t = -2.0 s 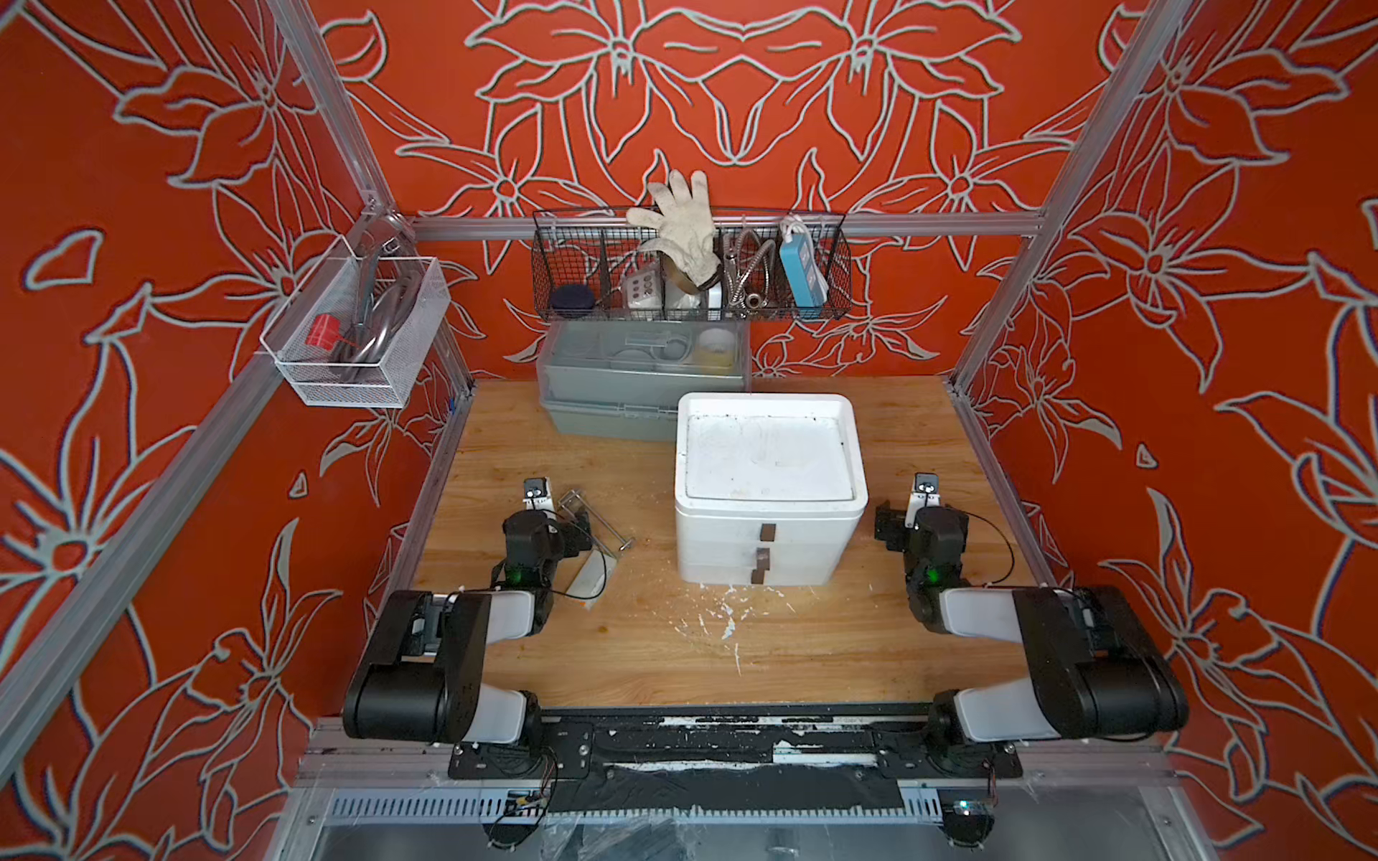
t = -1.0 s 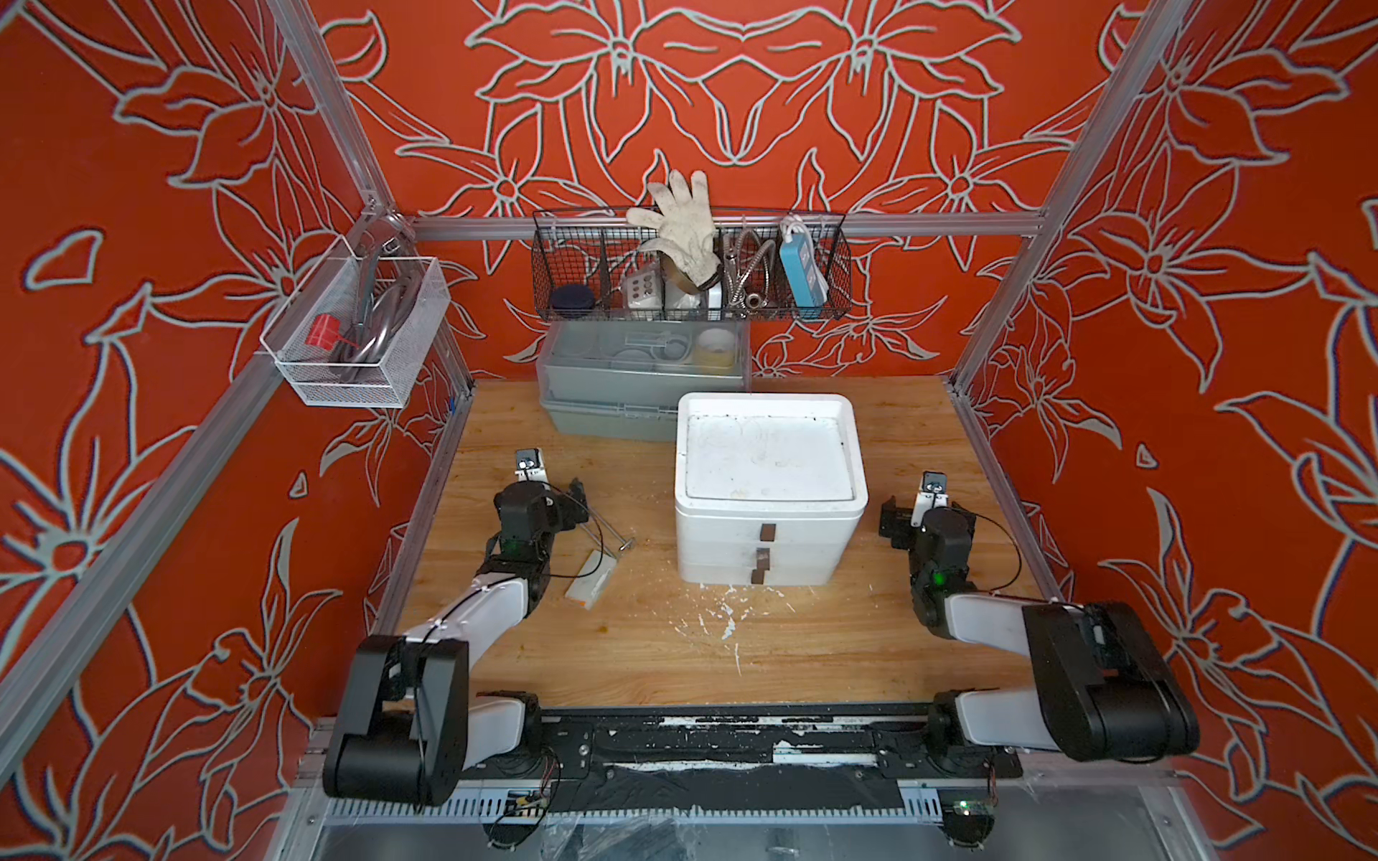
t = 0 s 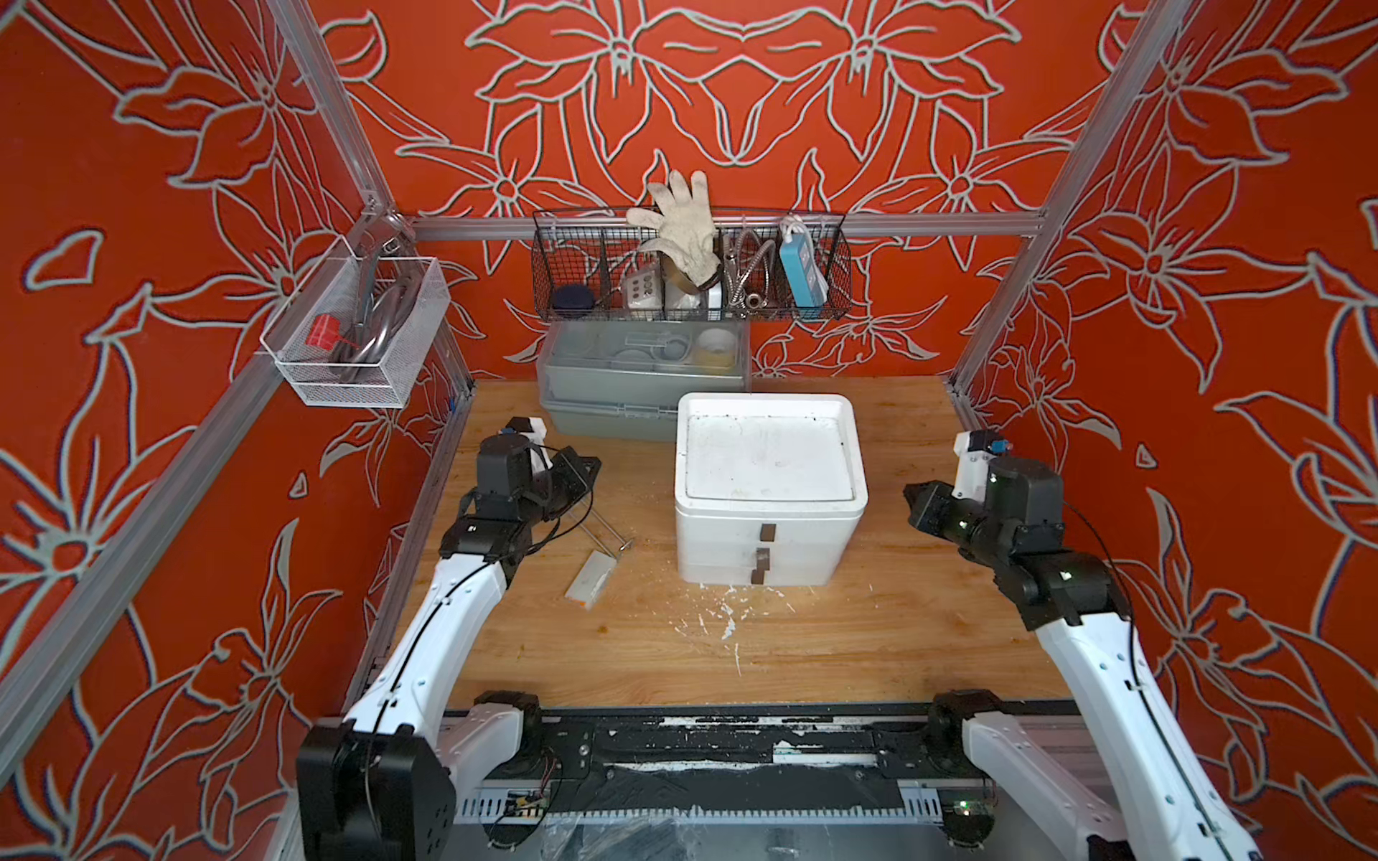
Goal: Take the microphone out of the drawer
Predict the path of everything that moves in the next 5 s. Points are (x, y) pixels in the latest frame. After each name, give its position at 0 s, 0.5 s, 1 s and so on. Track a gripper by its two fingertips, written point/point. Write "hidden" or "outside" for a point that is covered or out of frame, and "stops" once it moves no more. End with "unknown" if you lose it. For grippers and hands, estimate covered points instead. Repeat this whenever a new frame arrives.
white plastic drawer cabinet: (769, 486) (769, 486) (767, 486) (782, 478) (786, 476) (788, 476) (788, 476) (792, 472) stops
white drawer with brown handle: (769, 476) (769, 476) (767, 476) (779, 467) (784, 464) (786, 463) (786, 463) (788, 458) stops
robot's left gripper: (598, 462)/(599, 461) (641, 455)/(643, 454) (677, 444)/(679, 443) (708, 415)/(710, 414) (716, 396)/(718, 395) (677, 426)/(682, 424) (665, 486)/(669, 484) (693, 479)/(696, 476) (717, 451)/(721, 449) (694, 477)/(714, 465) (669, 496)/(699, 468)
robot's right gripper: (906, 487)/(912, 489) (872, 497)/(872, 498) (856, 494)/(857, 494) (861, 505)/(861, 505) (847, 523)/(847, 523) (894, 477)/(894, 477) (893, 416)/(893, 416) (879, 414)/(879, 414) (884, 440)/(885, 440) (897, 423)/(917, 431) (865, 450)/(894, 451)

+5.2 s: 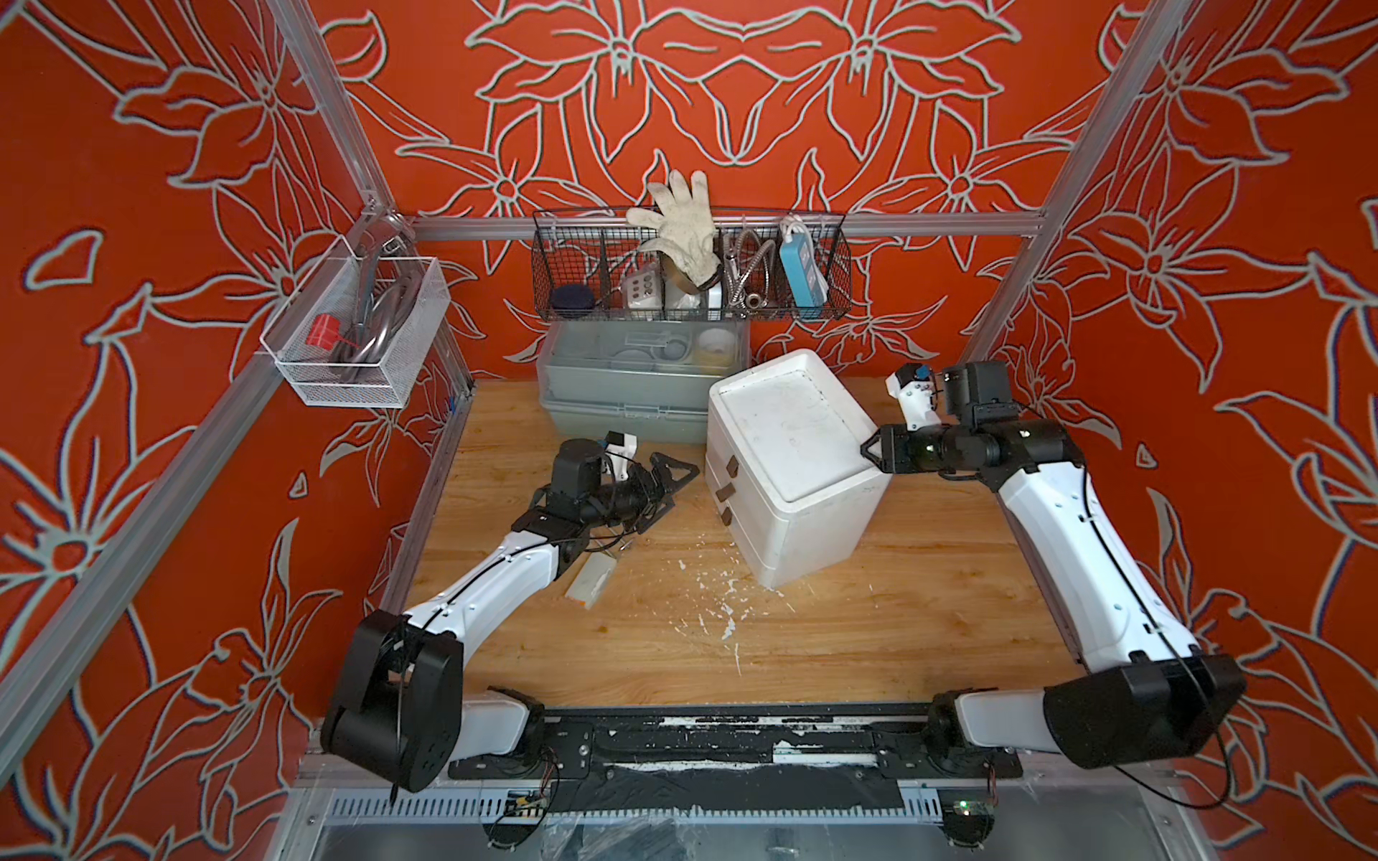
white drawer with brown handle: (795, 450) (795, 450) (795, 450) (795, 450) (795, 450) (795, 450) (795, 450) (795, 450) (787, 452) (772, 457) (739, 468)
robot's left gripper: (675, 501)/(698, 471) (694, 488)/(704, 465) (722, 483)/(727, 463) (731, 479)/(732, 462) (731, 483)/(732, 466) (733, 472)/(733, 458) (735, 472)/(735, 461) (740, 472)/(740, 467) (732, 467)/(732, 465) (709, 475)/(710, 473) (678, 486)/(679, 485)

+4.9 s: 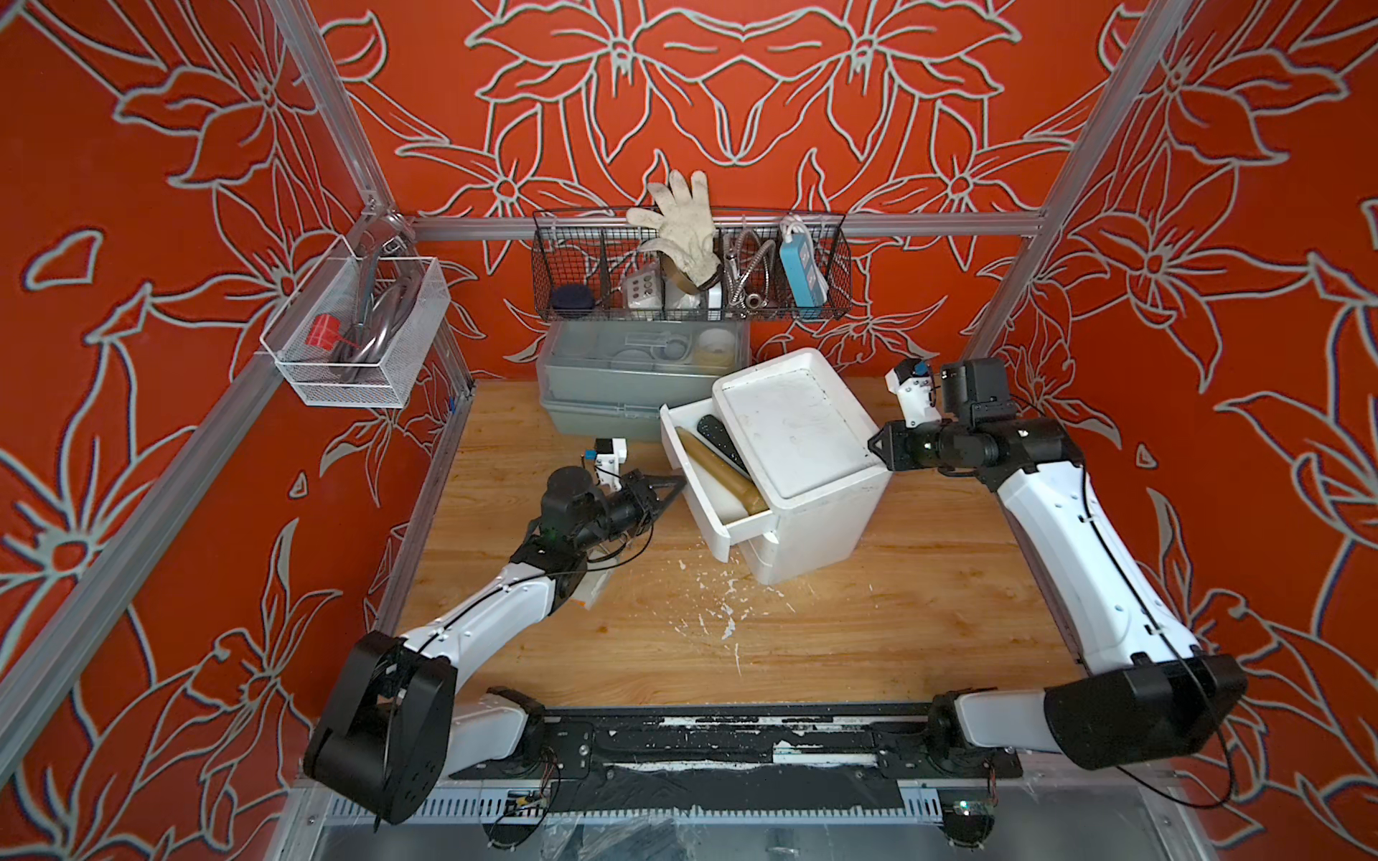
robot's left gripper: (683, 483)/(684, 482) (664, 493)/(665, 492) (656, 506)/(668, 487) (646, 506)/(666, 477) (630, 516)/(644, 481) (627, 515)/(636, 476) (628, 506)/(636, 467) stops
robot's right gripper: (872, 444)/(882, 443) (872, 444)/(882, 443) (870, 444)/(890, 443) (886, 406)/(920, 404) (794, 433)/(821, 420) (710, 479)/(730, 462) (699, 482)/(716, 464) (695, 486)/(711, 467) (700, 473)/(706, 466) (698, 483)/(713, 465) (702, 488)/(714, 472)

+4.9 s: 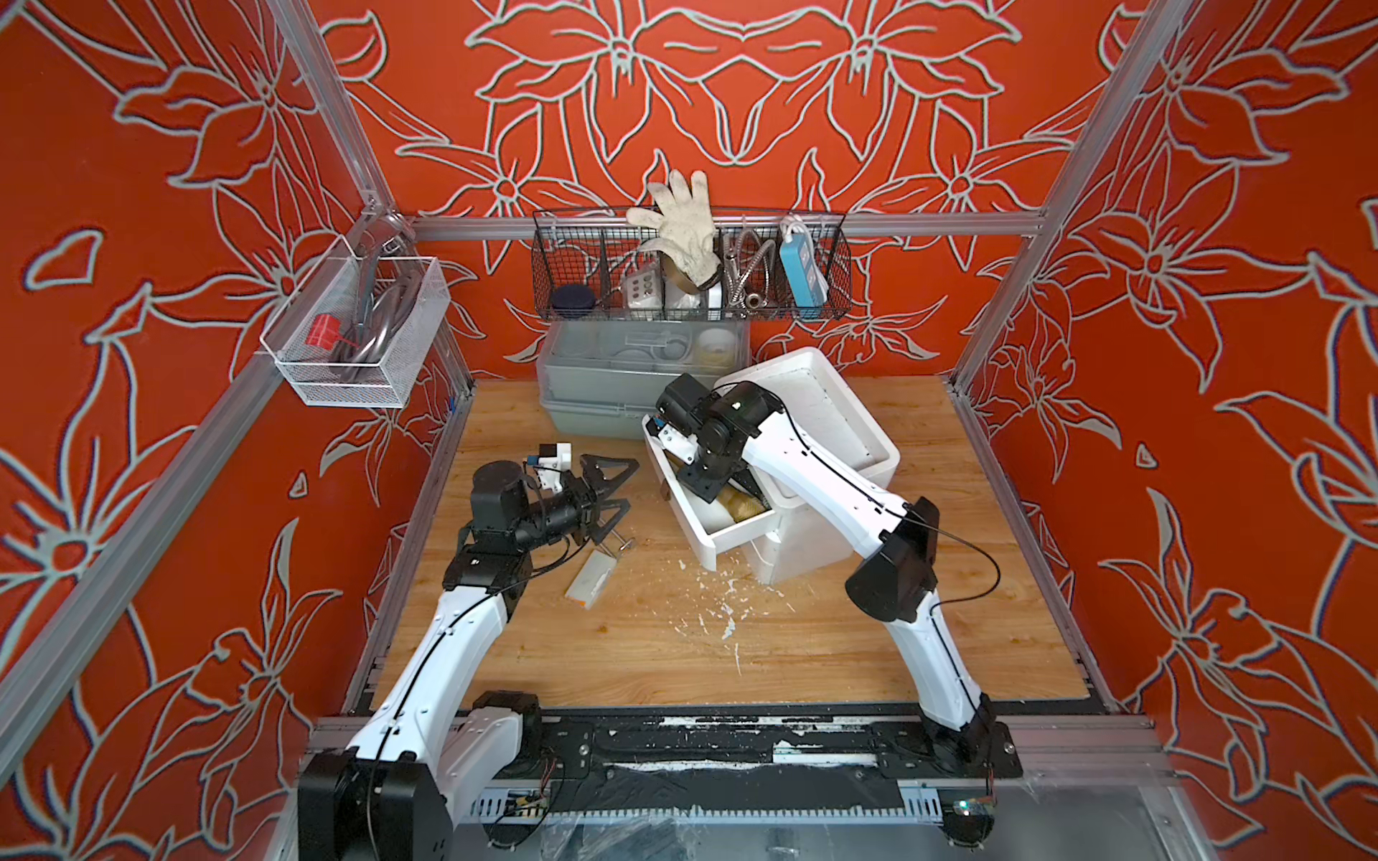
gold microphone: (713, 478) (717, 476) (715, 471) (710, 446) (708, 411) (854, 393) (968, 430) (940, 494) (909, 516) (893, 526) (891, 527)
robot's left gripper: (629, 503)/(636, 465) (629, 502)/(636, 464) (629, 502)/(636, 464) (629, 502)/(636, 464) (627, 502)/(638, 465) (629, 503)/(651, 472) (634, 500)/(664, 475) (632, 505)/(663, 479) (628, 512)/(659, 486) stops
robot's right gripper: (699, 491)/(715, 470) (705, 485)/(717, 471) (701, 475)/(714, 462) (694, 444)/(709, 434) (695, 410)/(712, 400) (820, 359)/(842, 351) (961, 424)/(987, 427) (927, 490)/(946, 496) (898, 512)/(914, 519) (886, 522)/(902, 528) (880, 520)/(900, 528)

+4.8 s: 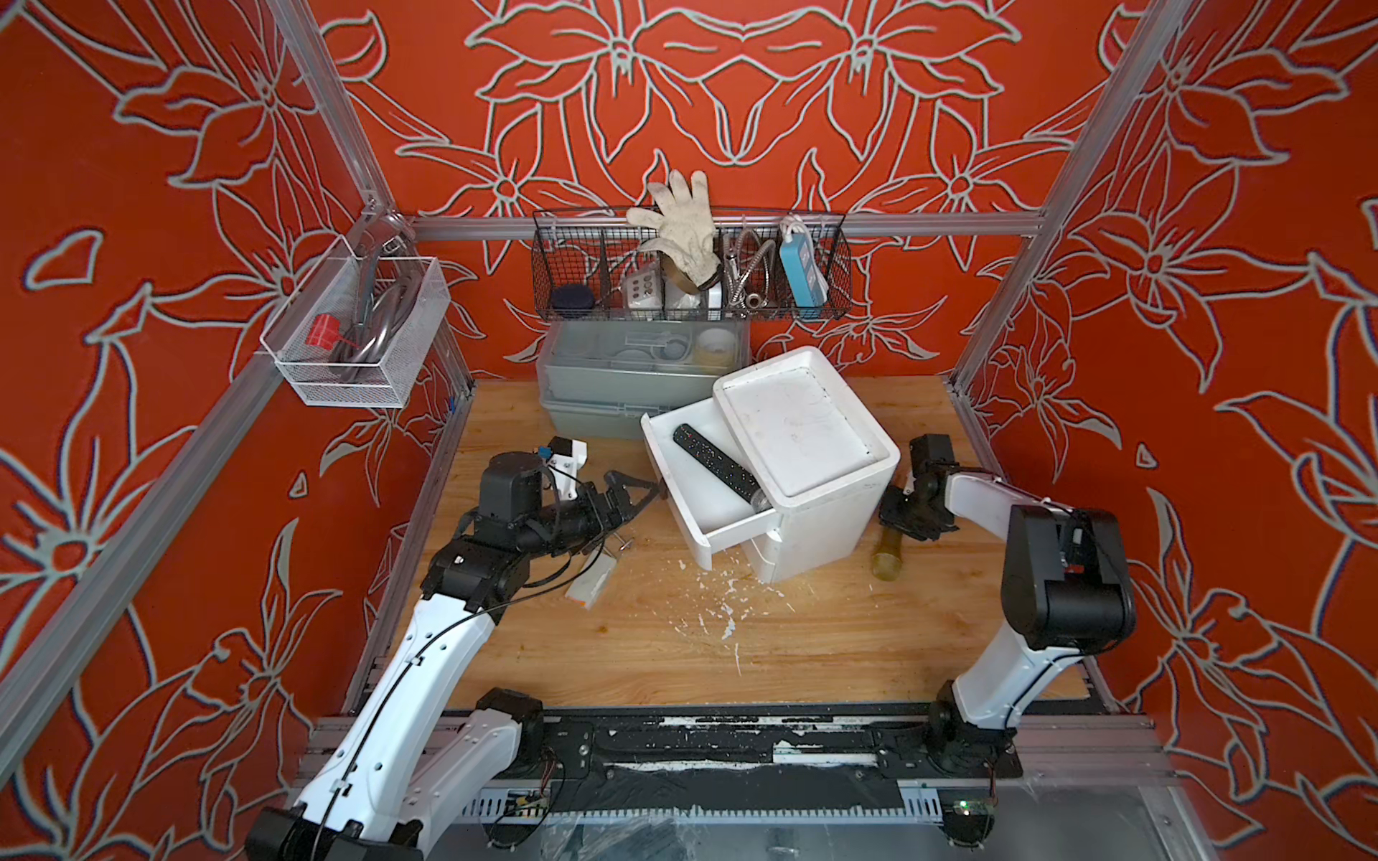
robot's left gripper: (625, 515)/(657, 488) (624, 516)/(656, 490) (624, 518)/(656, 492) (614, 516)/(645, 486) (605, 512)/(630, 476) (603, 511)/(626, 473) (606, 516)/(627, 477) (612, 490)/(630, 452) stops
robot's right gripper: (884, 521)/(900, 528) (877, 519)/(903, 530) (912, 473)/(944, 483) (925, 397)/(961, 404) (783, 412)/(816, 403) (706, 452)/(740, 428) (691, 472)/(722, 446) (686, 478)/(713, 450) stops

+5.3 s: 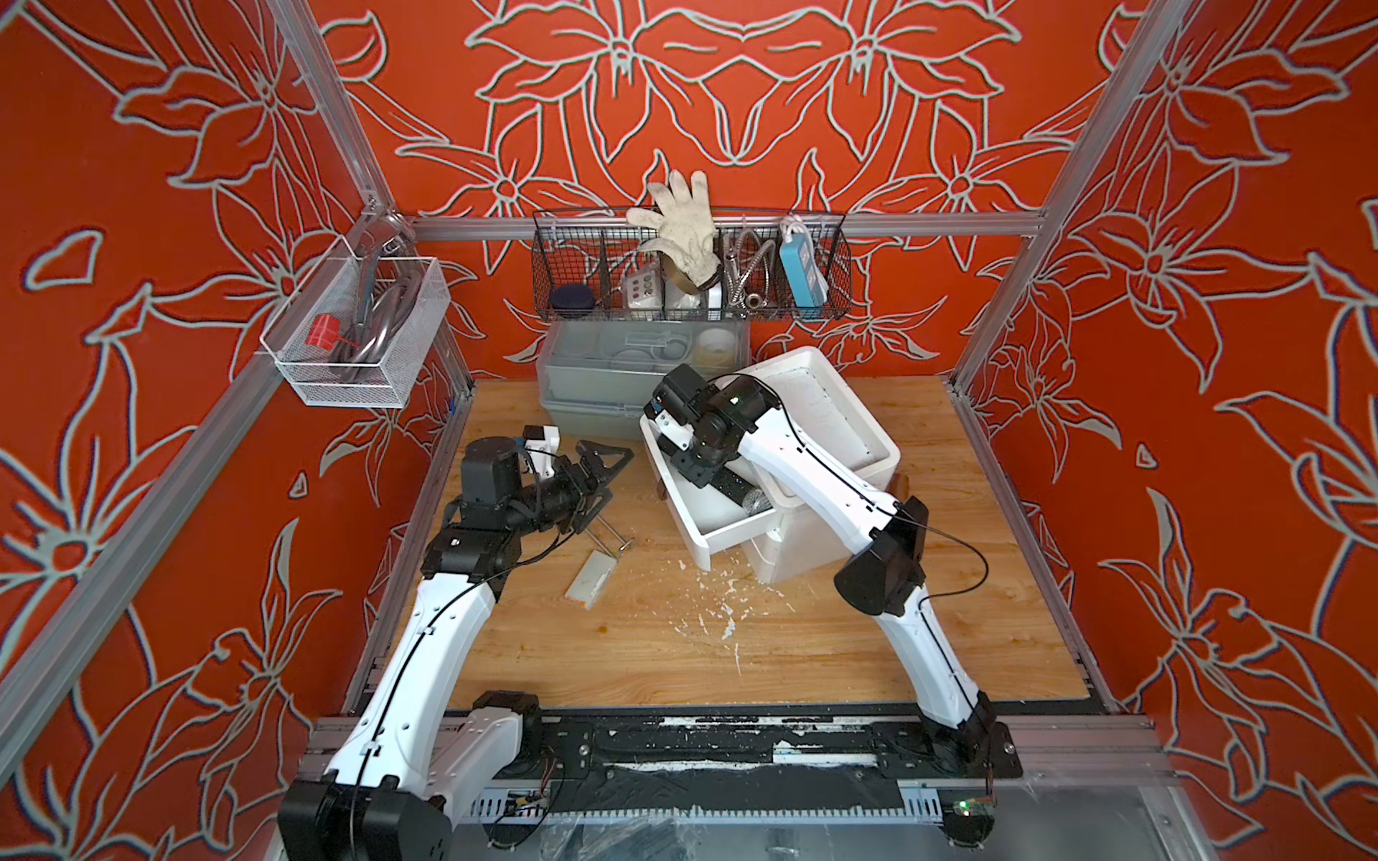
black microphone with silver head: (717, 474) (713, 446) (749, 385) (873, 371) (974, 435) (961, 505) (942, 532) (935, 540) stops
robot's left gripper: (611, 491)/(630, 454) (611, 492)/(630, 454) (612, 495)/(632, 457) (620, 491)/(640, 455) (627, 491)/(652, 459) (629, 494)/(657, 463) (628, 503)/(657, 472) (626, 507)/(654, 476) (626, 509)/(654, 477) (625, 510)/(653, 478) (619, 523)/(649, 490)
robot's right gripper: (693, 471)/(707, 456) (692, 439)/(709, 426) (729, 367)/(749, 361) (853, 333)/(876, 334) (976, 401)/(1001, 409) (946, 486)/(966, 496) (930, 518)/(948, 529) (928, 524)/(945, 534) (922, 520)/(943, 533) (925, 484)/(970, 513) (905, 406)/(942, 421)

